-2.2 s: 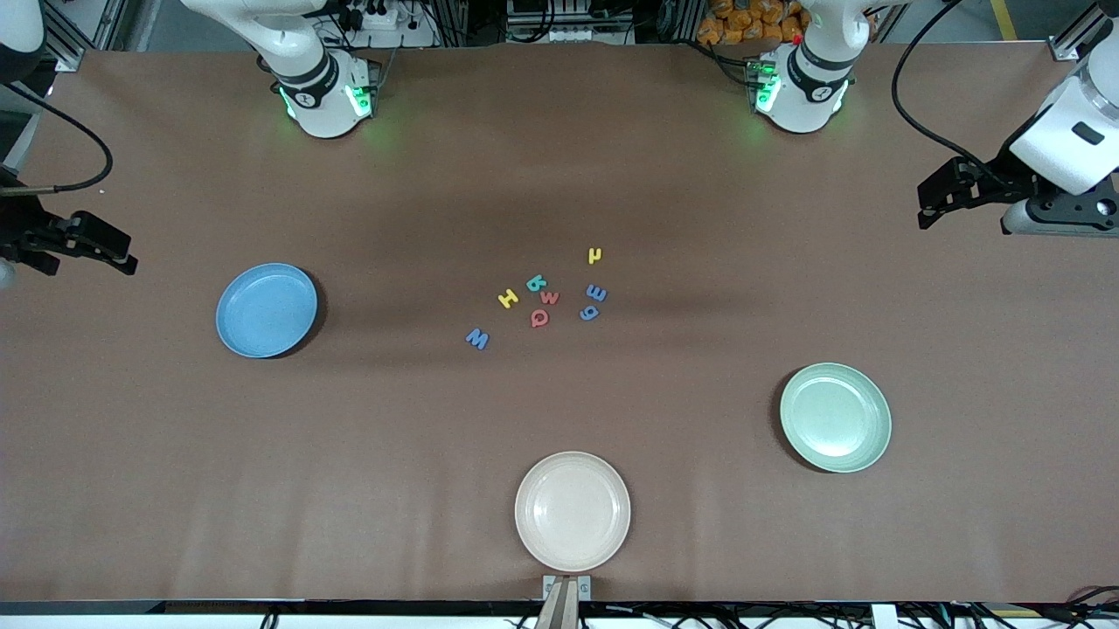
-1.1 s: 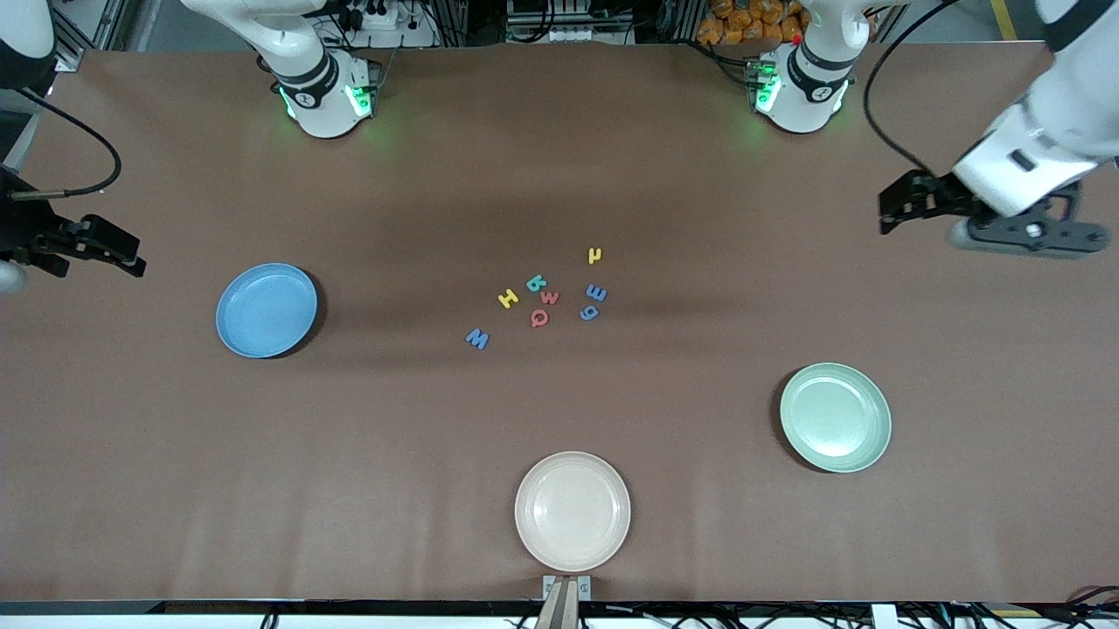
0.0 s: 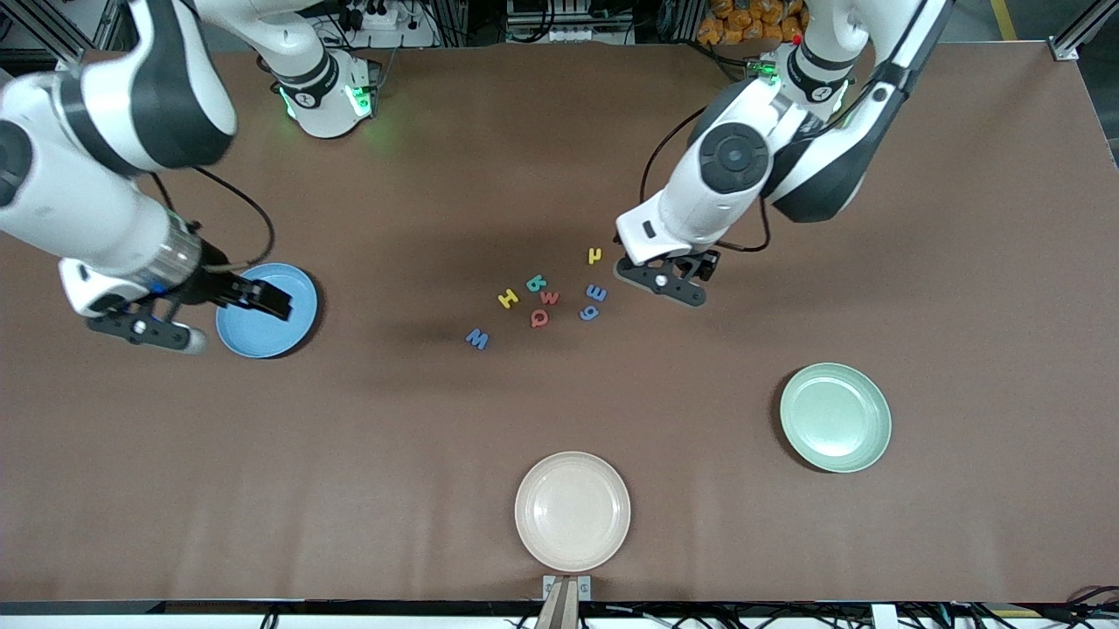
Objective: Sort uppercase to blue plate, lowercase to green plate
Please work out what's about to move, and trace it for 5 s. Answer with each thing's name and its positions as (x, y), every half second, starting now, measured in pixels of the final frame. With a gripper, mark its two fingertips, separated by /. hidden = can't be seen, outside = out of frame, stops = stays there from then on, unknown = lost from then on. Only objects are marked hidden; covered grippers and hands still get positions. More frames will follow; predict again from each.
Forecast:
robot's left gripper: (630, 254)/(680, 275) (598, 262)/(644, 282) (578, 269)/(619, 285) (574, 275)/(612, 289) (579, 278)/(614, 291) (590, 287)/(621, 297) (592, 289)/(618, 297) (595, 291)/(612, 296) (613, 301)/(631, 305) (735, 330)/(757, 334) (844, 348)/(866, 354)
robot's right gripper: (230, 303)/(286, 315) (347, 342)/(397, 356) (405, 353)/(452, 365) (433, 359)/(475, 372) (447, 351)/(486, 363) (454, 348)/(487, 359) (456, 346)/(488, 356) (461, 341)/(492, 351) (464, 338)/(493, 346) stops

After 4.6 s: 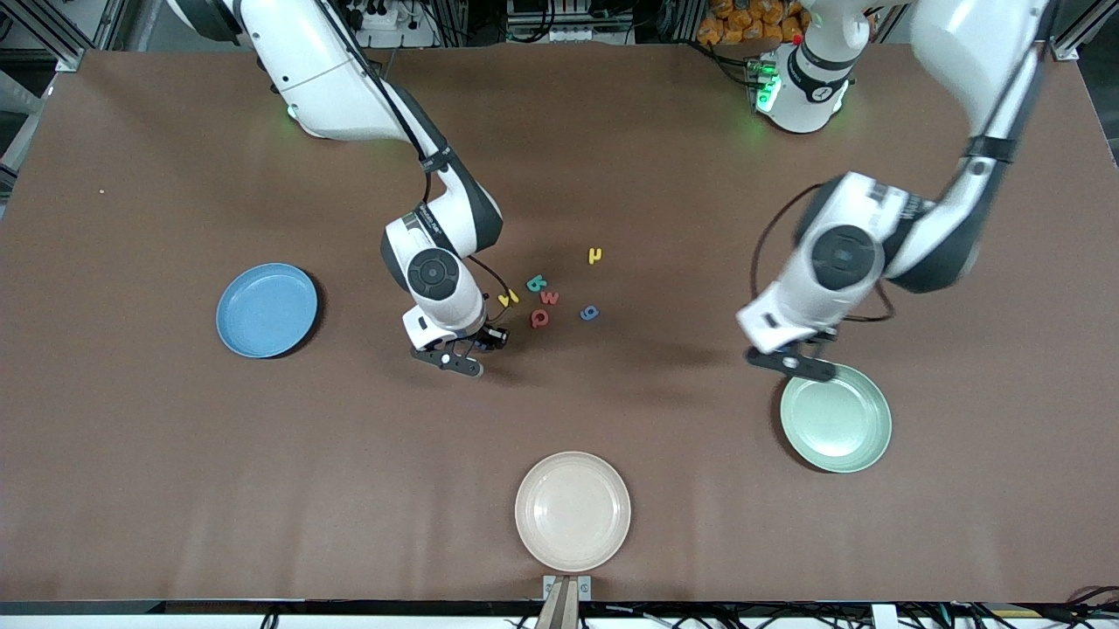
robot's left gripper: (768, 337)/(791, 342) (857, 357)/(879, 363) (850, 392)/(872, 400) (821, 403)/(866, 420) (774, 390)/(825, 410) (639, 330)/(690, 336) (571, 280)/(619, 284) (537, 273)/(582, 275) (531, 291)/(575, 293) stops
robot's right gripper: (469, 339)/(491, 345) (471, 339)/(489, 345) (470, 339)/(489, 345) (450, 349)/(470, 354) (369, 367)/(389, 367) (266, 362)/(288, 358) (241, 339)/(261, 335) (252, 333)/(273, 330) (252, 335)/(282, 330) (307, 338)/(337, 337) (346, 339)/(374, 340)

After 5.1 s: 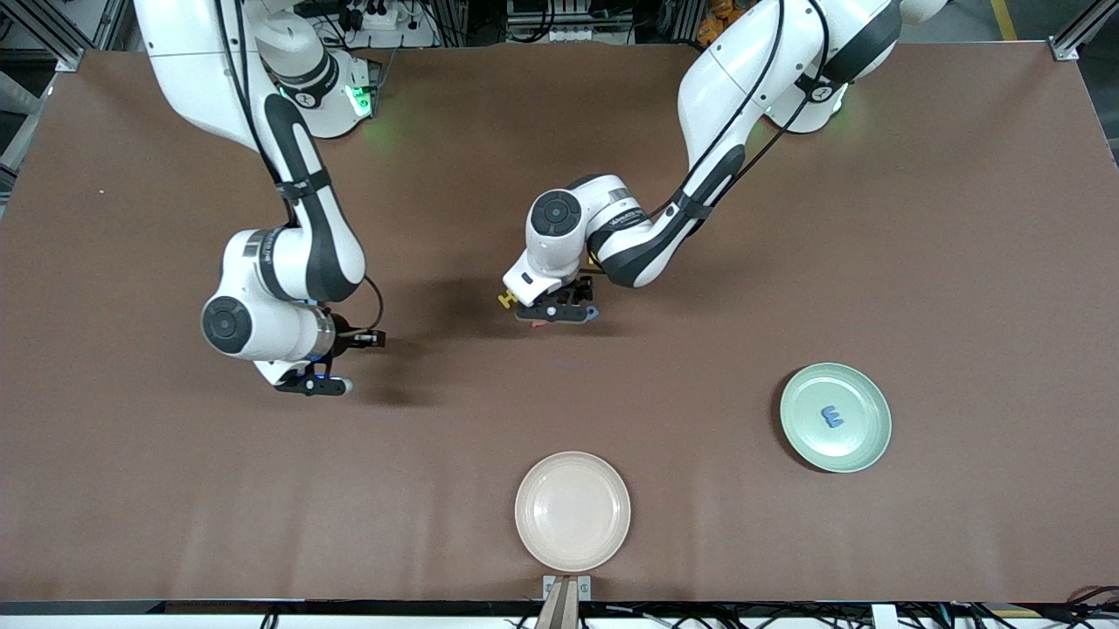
robot's left gripper: (529, 300)/(573, 302) (534, 304)/(575, 305) (533, 302)/(572, 304) (533, 300)/(568, 302) (534, 299)/(566, 301) (533, 298)/(562, 300) (536, 298)/(560, 300) (539, 300)/(557, 302) (585, 335)/(604, 335) (720, 382)/(741, 383) (829, 397)/(851, 400)
robot's right gripper: (354, 339)/(380, 340) (383, 336)/(410, 338) (408, 327)/(448, 333) (414, 327)/(457, 332) (413, 327)/(456, 332) (412, 327)/(456, 331) (415, 327)/(458, 331) (433, 323)/(476, 327) (447, 314)/(491, 315) (469, 306)/(514, 299) (484, 317)/(522, 296)

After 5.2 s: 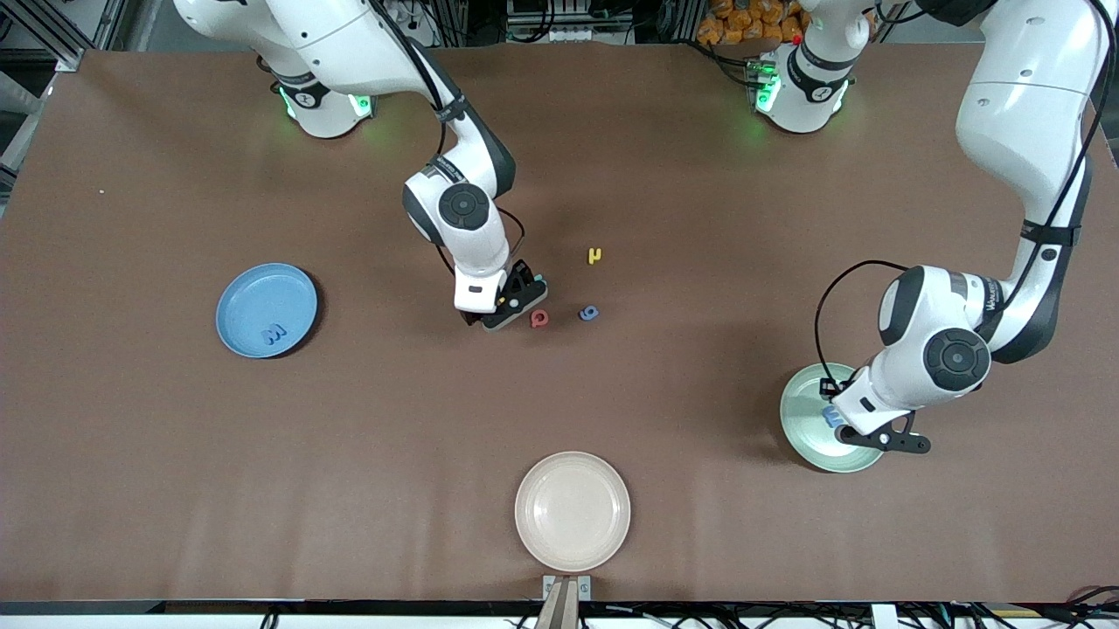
robot's left gripper: (834, 400)/(855, 402) (819, 402)/(871, 410) (714, 383)/(765, 385) (667, 349)/(716, 358) (662, 335)/(701, 366) (619, 321)/(653, 353) (599, 311)/(628, 344) (587, 301)/(614, 335) (576, 293)/(601, 326) stops
robot's right gripper: (484, 322)/(519, 298) (487, 320)/(519, 294) (489, 319)/(519, 294) (497, 317)/(517, 300) (502, 314)/(514, 304) (465, 332)/(477, 322) (358, 347)/(370, 336) (276, 320)/(289, 309) (238, 298)/(251, 287) (239, 301)/(263, 282) (318, 302)/(345, 288)

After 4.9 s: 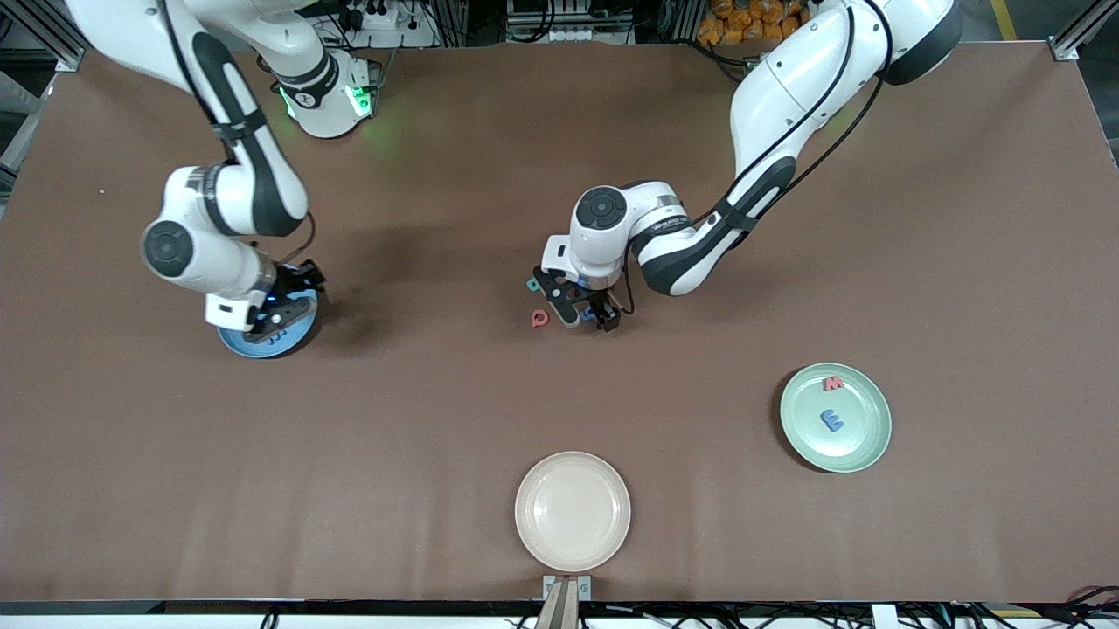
blue lowercase letter g: (589, 313) (589, 313) hidden hidden hidden hidden (848, 397) stops
robot's left gripper: (579, 296)/(601, 326) (584, 307)/(598, 325) (601, 325)/(609, 334) (658, 359)/(669, 368) (802, 374)/(817, 377) (849, 380)/(866, 381) (826, 378)/(873, 390) (722, 330)/(766, 336) (648, 278)/(682, 280) (605, 248)/(637, 249) (585, 238)/(616, 239)
robot's right gripper: (296, 303)/(322, 288) (376, 301)/(405, 291) (447, 294)/(475, 290) (508, 308)/(536, 310) (521, 311)/(548, 315) (522, 311)/(548, 317) (530, 314)/(554, 320) (531, 315)/(551, 319) (527, 321)/(546, 324) (524, 326)/(540, 328) (500, 341)/(517, 342)

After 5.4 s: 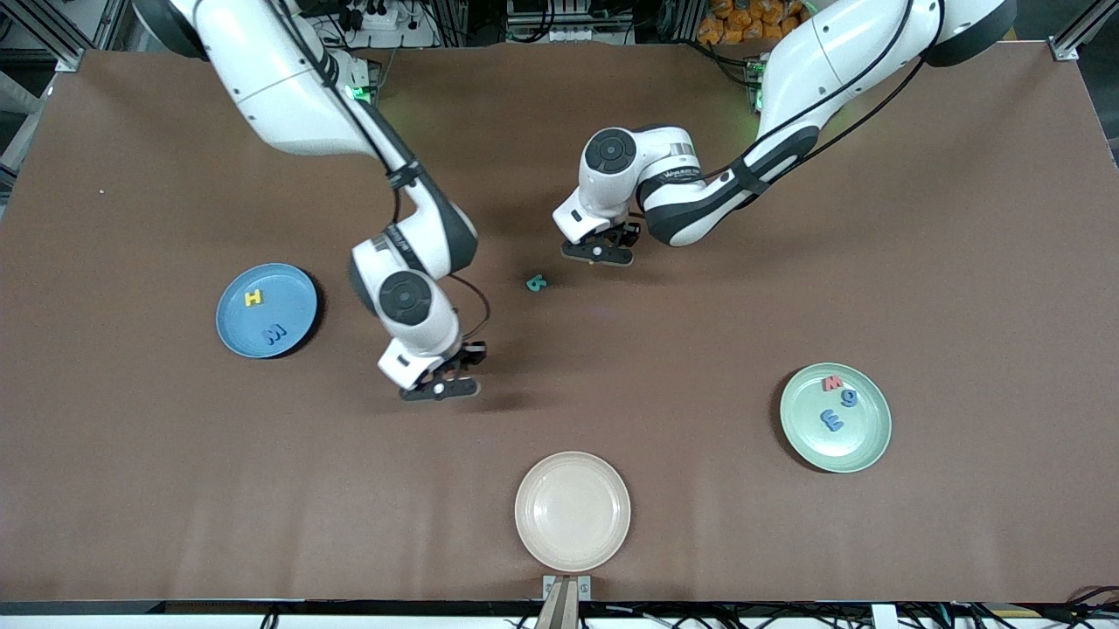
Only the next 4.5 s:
robot's left gripper: (584, 242)/(614, 246) (584, 244)/(610, 250) (581, 245)/(607, 251) (583, 248)/(605, 253) (586, 252)/(605, 256) (590, 257)/(604, 260) (592, 261)/(603, 263) (633, 310)/(647, 309) (755, 390)/(769, 387) (847, 425)/(861, 423)
robot's right gripper: (449, 368)/(466, 366) (342, 371)/(359, 365) (271, 319)/(287, 311) (263, 296)/(283, 284) (287, 300)/(317, 287) (383, 295)/(418, 287) (460, 279)/(494, 276) (504, 283)/(537, 282) (522, 282)/(554, 281) (521, 285)/(550, 284)

